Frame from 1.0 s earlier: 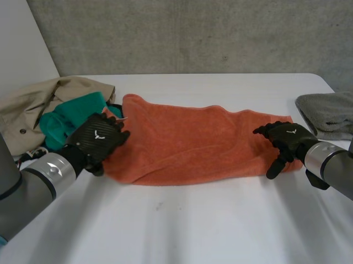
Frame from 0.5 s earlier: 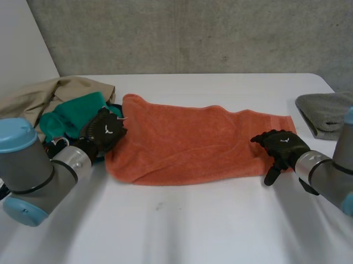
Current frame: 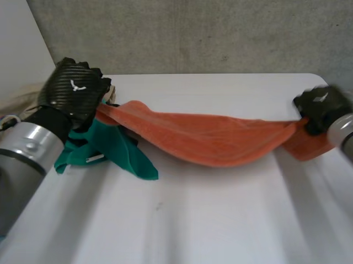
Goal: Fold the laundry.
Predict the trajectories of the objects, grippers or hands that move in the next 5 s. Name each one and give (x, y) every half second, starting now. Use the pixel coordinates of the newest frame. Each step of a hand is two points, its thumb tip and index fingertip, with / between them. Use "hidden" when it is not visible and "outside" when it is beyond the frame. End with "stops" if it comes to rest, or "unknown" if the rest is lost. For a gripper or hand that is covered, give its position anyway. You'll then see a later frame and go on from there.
orange towel: (215, 136) (205, 154) (199, 151) (191, 131) (163, 33) (179, 42) (207, 76) (234, 111) (206, 127) (205, 39) (202, 103)
left robot hand: (95, 117)/(108, 88) (115, 162)/(125, 142) (111, 148)/(118, 130) (109, 145)/(116, 128) outside outside outside (86, 101)/(91, 81) (83, 97)/(93, 79) (53, 23)/(62, 16) (89, 117)/(100, 100)
right robot hand: (309, 131)/(299, 110) (286, 137)/(273, 111) (302, 165)/(286, 136) (299, 165)/(283, 136) outside outside outside (333, 81)/(324, 62) (323, 93)/(311, 74) outside (307, 143)/(296, 124)

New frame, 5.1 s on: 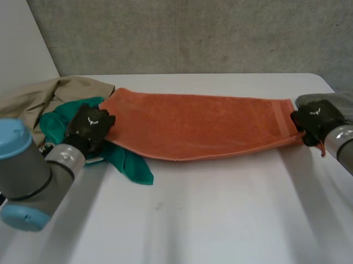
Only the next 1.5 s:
orange towel: (201, 124) (213, 167) (216, 159) (216, 156)
left robot hand: (100, 145)/(111, 125) (88, 208)/(109, 185) (115, 130)/(128, 112) (131, 117)/(141, 98)
right robot hand: (307, 143)/(296, 124) (343, 176)/(328, 161) (322, 149)/(306, 126) (315, 148)/(300, 110)

